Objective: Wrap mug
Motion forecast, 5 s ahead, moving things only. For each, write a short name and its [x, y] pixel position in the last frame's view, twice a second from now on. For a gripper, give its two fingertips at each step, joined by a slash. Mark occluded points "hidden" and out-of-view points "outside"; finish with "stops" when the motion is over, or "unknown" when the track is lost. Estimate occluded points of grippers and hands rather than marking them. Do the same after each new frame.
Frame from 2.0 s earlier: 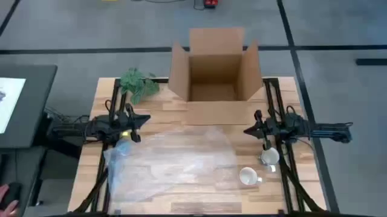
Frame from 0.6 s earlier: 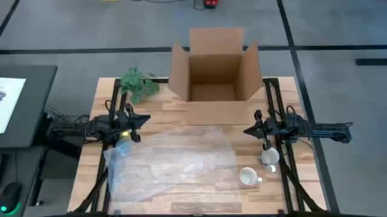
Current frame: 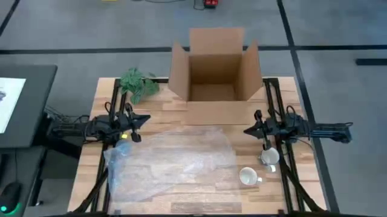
right gripper: [244, 132]/[244, 131] [244, 132]/[244, 131] [252, 126]/[252, 125] [259, 121]/[259, 120] [267, 115]/[267, 114] [259, 136]/[259, 135] [252, 162]/[251, 161] [241, 173]/[239, 171] [232, 149]/[231, 147] [223, 125]/[222, 123] [218, 111]/[217, 109]

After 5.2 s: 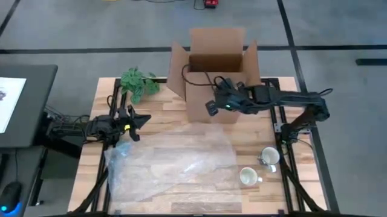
bubble wrap sheet: [169, 161] [169, 161] [169, 161] [169, 161] [174, 160] [182, 159] [185, 159] [184, 159] [182, 159] [180, 151] [177, 138]
left gripper: [151, 117]/[151, 116] [151, 117]/[151, 116] [151, 117]/[151, 116] [151, 117]/[151, 115] [145, 124]/[145, 121] [135, 138]/[137, 131] [133, 143]/[137, 136] [137, 142]/[143, 139] [140, 141]/[149, 141] [143, 127]/[150, 128] [146, 104]/[149, 103]
right gripper: [216, 107]/[216, 104] [226, 154]/[224, 153] [233, 153]/[229, 146] [229, 143]/[227, 139] [234, 138]/[233, 136] [245, 138]/[244, 136] [249, 138]/[248, 136] [247, 139]/[246, 137] [246, 139]/[244, 137] stops

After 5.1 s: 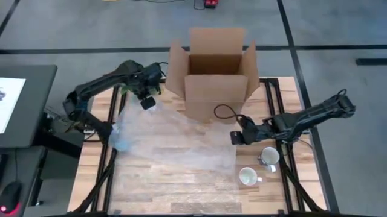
white mug: [250, 177] [250, 177] [250, 177] [250, 177] [250, 177] [250, 177] [250, 177] [236, 167] [214, 158] [207, 154] [204, 150]
bubble wrap sheet: [177, 136] [180, 138] [183, 141] stops
left gripper: [147, 99]/[149, 98] [146, 99]/[147, 98] [144, 100]/[146, 99] [143, 100]/[145, 98] [147, 109]/[149, 107] [151, 116]/[156, 113] [152, 119]/[157, 116] [152, 119]/[157, 116] [148, 124]/[152, 121] [143, 125]/[147, 122] [140, 125]/[143, 123]
right gripper: [243, 140]/[242, 138] [244, 142]/[242, 139] [246, 144]/[243, 139] [243, 150]/[240, 146] [243, 171]/[239, 165] [248, 178]/[241, 173] [248, 176]/[245, 173] [234, 166]/[232, 163] [212, 157]/[210, 154] [204, 151]/[202, 148] [201, 147]/[199, 144]

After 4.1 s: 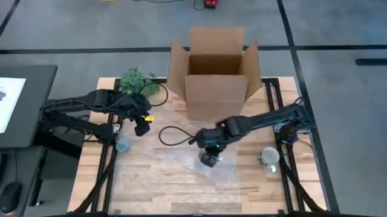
white mug: [209, 157] [206, 153] [203, 149] [200, 149] [200, 152] stops
left gripper: [146, 125]/[151, 122] [143, 125]/[147, 122] [139, 125]/[143, 123] [137, 126]/[141, 124] [132, 128]/[135, 125] [130, 129]/[133, 124] [126, 125]/[130, 119] [129, 116]/[133, 109] [134, 114]/[136, 111] [139, 109]/[140, 108] [152, 114]/[153, 113]
right gripper: [207, 155]/[205, 152] [204, 150]/[202, 147] [200, 146]/[198, 143] [198, 146]/[196, 143] [199, 149]/[194, 145] [202, 149]/[196, 144] [213, 138]/[207, 135] [223, 135]/[216, 130] [219, 136]/[213, 131] [221, 136]/[215, 132] [226, 132]/[220, 128]

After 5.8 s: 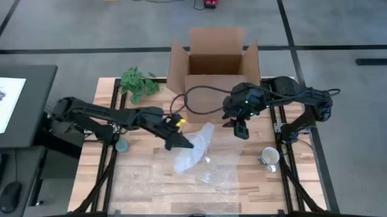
left gripper: [193, 148]/[193, 146] [211, 153]/[212, 152] [213, 152]/[214, 151] [215, 152]/[216, 151] [216, 152]/[217, 151] [212, 157]/[213, 156] [211, 154]/[212, 153] [205, 147]/[207, 144] [200, 155]/[201, 152] [182, 165]/[183, 163] [169, 160]/[172, 157]
right gripper: [226, 127]/[223, 125] [233, 129]/[230, 127] [231, 130]/[229, 126] [230, 132]/[228, 125] [226, 136]/[225, 127] [216, 148]/[213, 137] [218, 149]/[216, 146] [239, 142]/[237, 140] [244, 144]/[242, 139] [224, 146]/[222, 139] [205, 146]/[202, 139]

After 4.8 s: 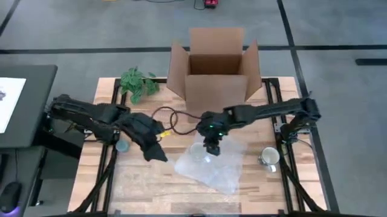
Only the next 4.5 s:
left gripper: [166, 162]/[167, 160] [174, 157]/[178, 154] [181, 169]/[189, 162] [189, 167]/[191, 165] [183, 163]/[185, 161] [173, 160]/[175, 158] [170, 160]/[172, 158] [171, 160]/[173, 158] [169, 160]/[171, 158] [167, 160]/[169, 158]
right gripper: [206, 147]/[203, 140] [203, 145]/[200, 138] [206, 139]/[203, 134] [211, 136]/[209, 132] [208, 140]/[207, 137] [199, 152]/[198, 149] [197, 150]/[196, 147] [198, 149]/[197, 147] [199, 151]/[197, 148] [199, 153]/[197, 149]

